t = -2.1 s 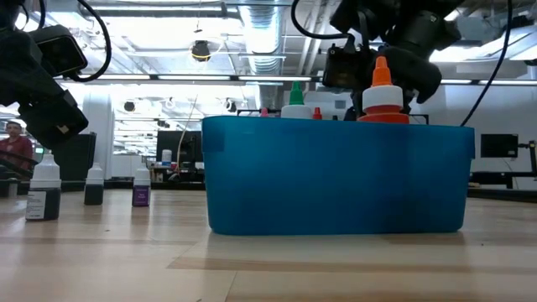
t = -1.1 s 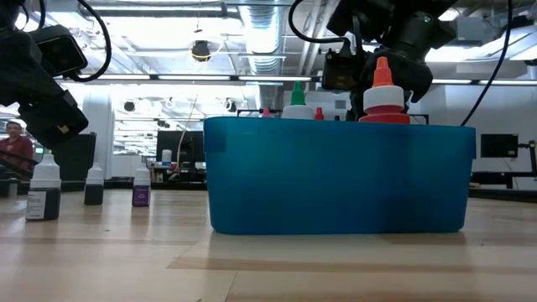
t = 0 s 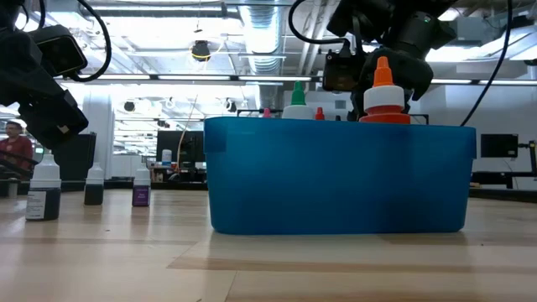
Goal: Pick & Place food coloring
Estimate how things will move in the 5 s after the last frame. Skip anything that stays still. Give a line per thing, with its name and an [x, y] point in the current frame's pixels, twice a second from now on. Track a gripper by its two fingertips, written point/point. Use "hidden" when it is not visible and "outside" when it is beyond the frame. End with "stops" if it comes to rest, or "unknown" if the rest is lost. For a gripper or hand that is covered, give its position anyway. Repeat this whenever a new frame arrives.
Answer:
robot's right gripper: [350, 165]/[348, 168] [351, 166]/[349, 169] [359, 111]/[356, 118] [515, 16]/[496, 37] outside outside outside outside outside outside outside

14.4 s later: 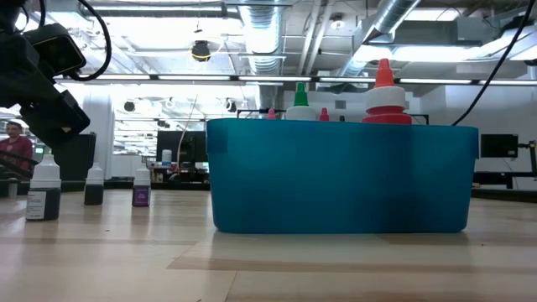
robot's right gripper: outside outside outside outside outside outside outside outside outside [530, 47]/[519, 55] outside

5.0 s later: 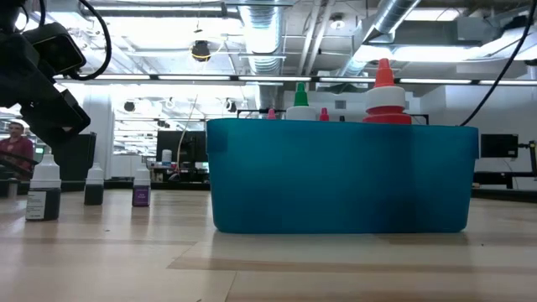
robot's right gripper: outside [371, 1]/[371, 10] [348, 68]/[349, 74] [341, 111]/[341, 115] [338, 119]/[338, 121] [346, 135]/[347, 137] [345, 165]/[345, 165] [339, 166]/[340, 166] [339, 166]/[340, 166] [340, 166]/[340, 166] [339, 140]/[340, 142]

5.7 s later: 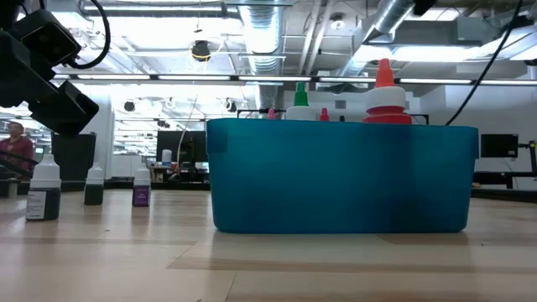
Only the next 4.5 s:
robot's right gripper: [415, 11]/[414, 19] outside outside outside outside outside outside outside outside outside

